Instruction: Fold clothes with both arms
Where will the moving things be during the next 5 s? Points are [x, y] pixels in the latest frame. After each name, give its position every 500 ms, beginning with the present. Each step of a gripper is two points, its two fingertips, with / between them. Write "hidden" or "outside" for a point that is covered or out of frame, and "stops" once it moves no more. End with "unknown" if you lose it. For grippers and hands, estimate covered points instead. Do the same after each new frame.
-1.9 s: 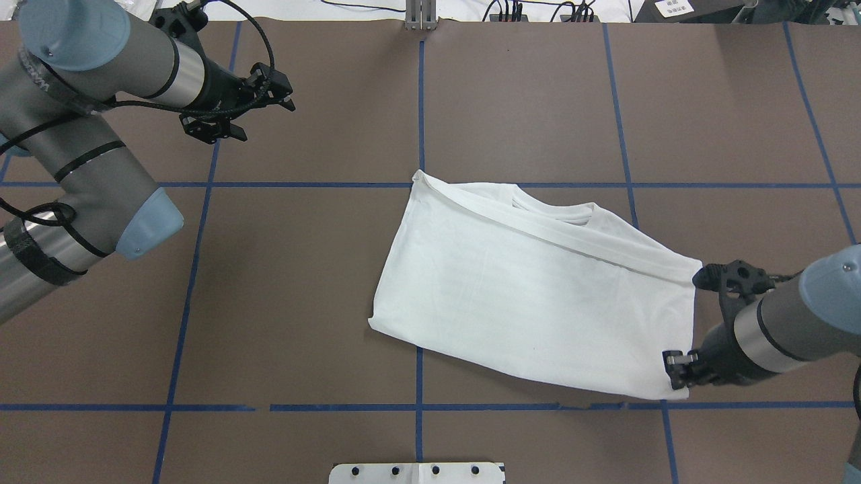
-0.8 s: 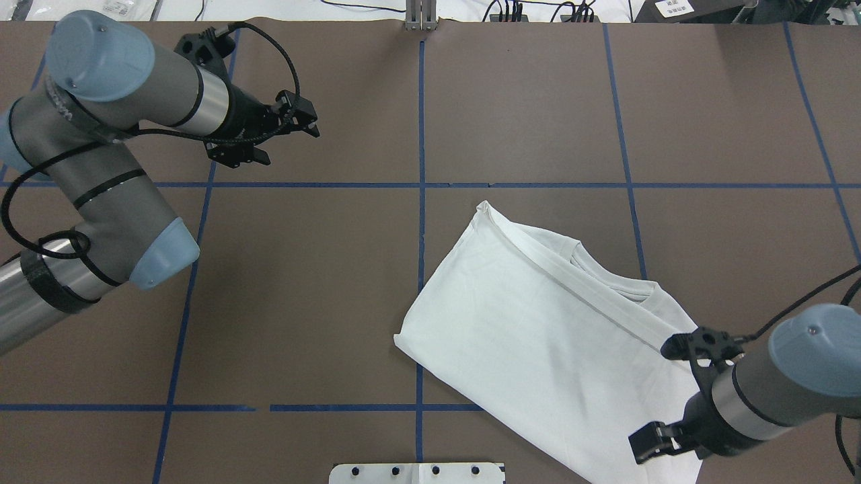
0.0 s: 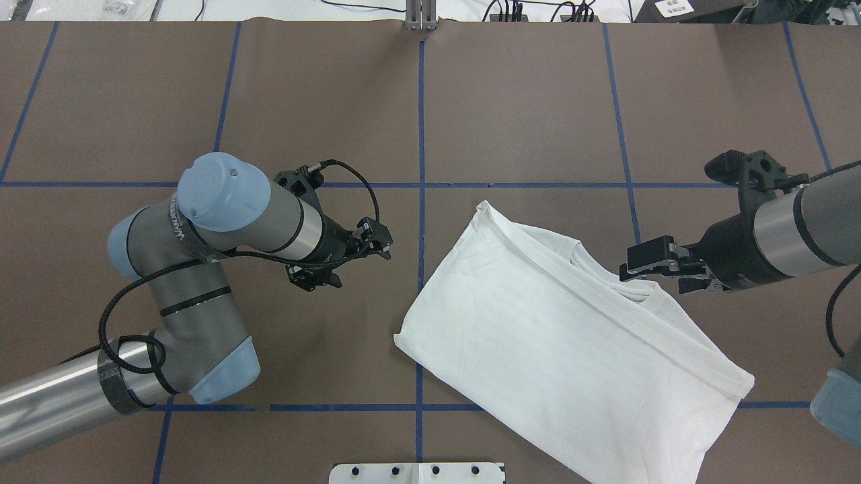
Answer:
white shirt: [572, 355] [572, 355] [572, 355] [572, 355] [570, 352] [541, 331] [483, 293] [447, 258] [439, 237] [436, 232] [435, 231]
robot's left gripper: [341, 281]/[386, 256] [368, 332]/[414, 307] [388, 356]/[428, 333] [398, 352]/[426, 337] [414, 337]/[414, 337] [386, 285]/[386, 285] [340, 207]/[340, 206] [345, 145]/[346, 145] [359, 120]/[359, 120] [350, 103]/[357, 101] [313, 88]/[353, 71]
robot's right gripper: [622, 276]/[676, 287] [623, 266]/[677, 278] [624, 265]/[678, 277] [625, 265]/[679, 278] [625, 265]/[679, 278] [618, 260]/[672, 272] [608, 252]/[662, 265] [607, 251]/[660, 263] [607, 251]/[660, 263] [596, 247]/[649, 258] [574, 248]/[628, 258]

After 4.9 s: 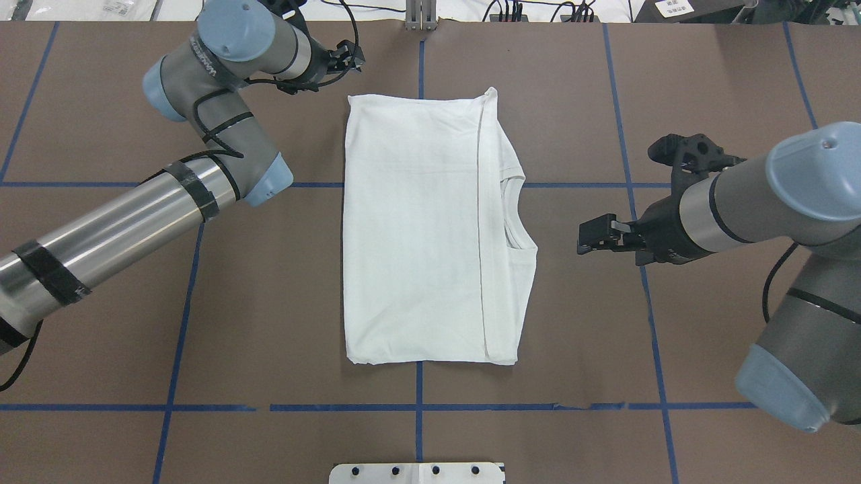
robot's left gripper: [318, 88]/[355, 72] [277, 108]/[321, 92] [254, 124]/[303, 110] [254, 131]/[304, 117] [256, 134]/[305, 120] [258, 137]/[307, 122] [262, 142]/[311, 127] [270, 148]/[319, 134] [275, 150]/[324, 135] [287, 194]/[334, 176] [313, 290]/[359, 266]
robot's right gripper: [580, 248]/[633, 258] [513, 257]/[570, 261] [471, 287]/[525, 281] [467, 319]/[517, 307] [478, 332]/[527, 317] [488, 337]/[536, 321] [498, 334]/[547, 316] [534, 331]/[582, 311] [551, 323]/[601, 303] [517, 298]/[570, 281] [509, 275]/[565, 268]

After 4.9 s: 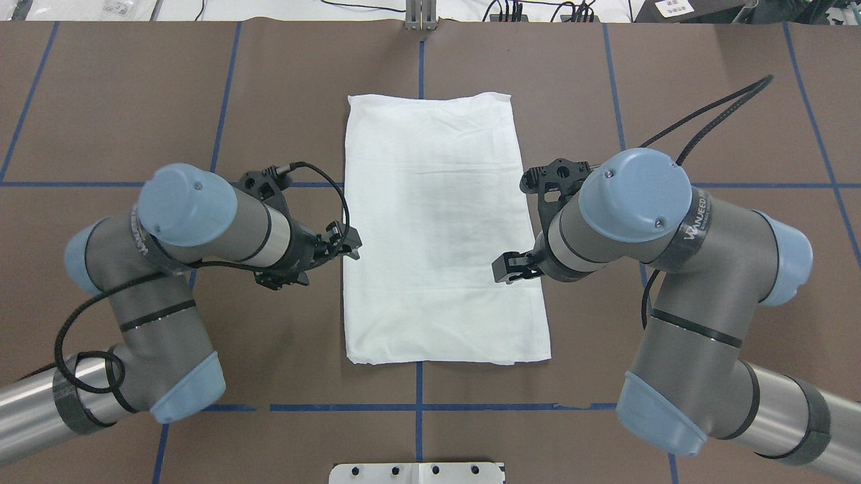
robot's left gripper: [308, 276]/[354, 253] [331, 345]/[376, 319] [342, 371]/[380, 348] [345, 361]/[377, 342] [344, 356]/[375, 338] [349, 357]/[375, 342] [362, 346]/[365, 344] [363, 336]/[366, 334] stops
robot's right gripper: [510, 279]/[566, 270] [507, 270]/[563, 264] [507, 269]/[563, 263] [508, 268]/[564, 263] [509, 268]/[564, 263] [509, 268]/[565, 262] [509, 268]/[565, 263] [496, 283]/[553, 288] [481, 318]/[536, 335] [482, 336]/[533, 361] [486, 341]/[534, 366]

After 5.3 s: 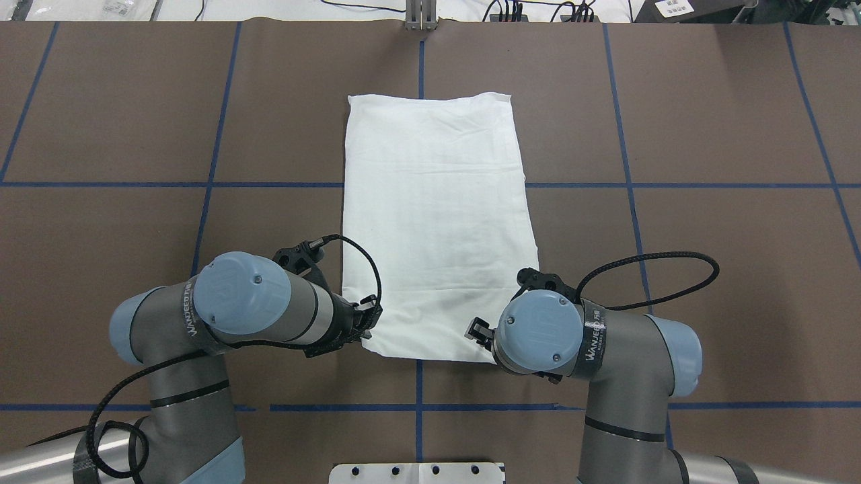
white shirt: [440, 231] [440, 231] [440, 231] [440, 231] [440, 231] [441, 233] [439, 233] [423, 285] [411, 314] [408, 283] [407, 259]
robot's left gripper: [364, 335]/[367, 333] [364, 335]/[367, 334] [364, 335]/[367, 334] [364, 335]/[366, 333] [364, 335]/[366, 333] [364, 335]/[367, 333] [362, 335]/[364, 334] [347, 390]/[350, 388] [342, 442]/[346, 440] [316, 330]/[319, 328] [312, 243]/[315, 242]
robot's right gripper: [486, 342]/[534, 367] [489, 343]/[536, 367] [491, 343]/[538, 367] [491, 344]/[535, 367] [497, 349]/[523, 362] [503, 354]/[506, 356] [489, 347]/[492, 349] [493, 374]/[497, 376] [493, 413]/[496, 415] [484, 305]/[488, 307] [466, 219]/[469, 220]

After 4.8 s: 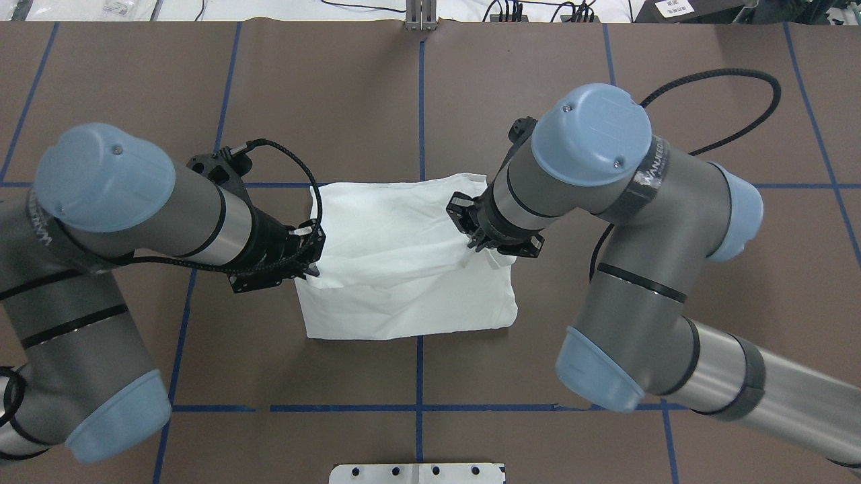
robot's left gripper: [311, 272]/[314, 270] [315, 215]/[317, 213] [315, 196]/[318, 194] [294, 198]/[326, 177] [257, 179]/[304, 152] [185, 166]/[239, 150] [164, 164]/[218, 150] [161, 164]/[216, 149] [157, 162]/[214, 147] [137, 146]/[195, 135] [22, 86]/[86, 94]
robot's right gripper: [474, 244]/[477, 246] [457, 197]/[460, 199] [460, 188]/[463, 190] [449, 175]/[481, 193] [432, 183]/[479, 207] [395, 218]/[444, 229] [383, 225]/[431, 223] [389, 198]/[435, 192] [389, 167]/[435, 162] [430, 120]/[479, 113] [592, 80]/[641, 66]

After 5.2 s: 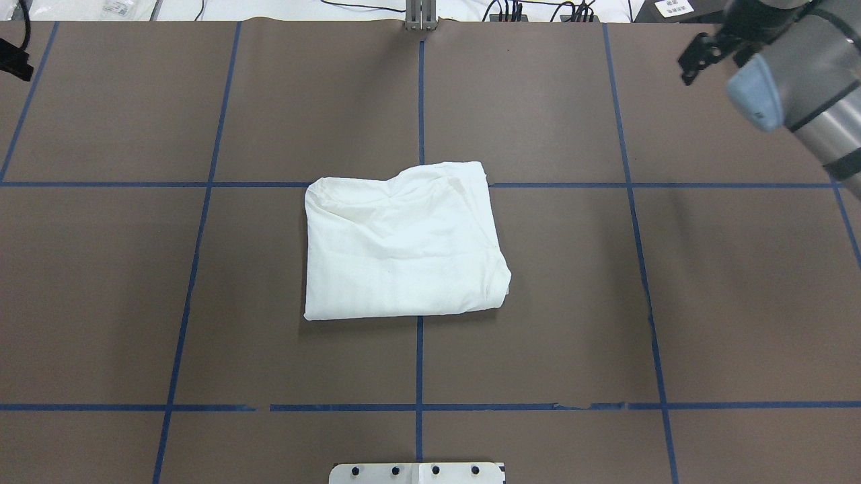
robot's left gripper: outside/[26, 77] outside outside outside outside outside outside outside outside outside outside
robot's right gripper: [681, 82]/[730, 65] outside outside outside outside outside outside outside outside stops

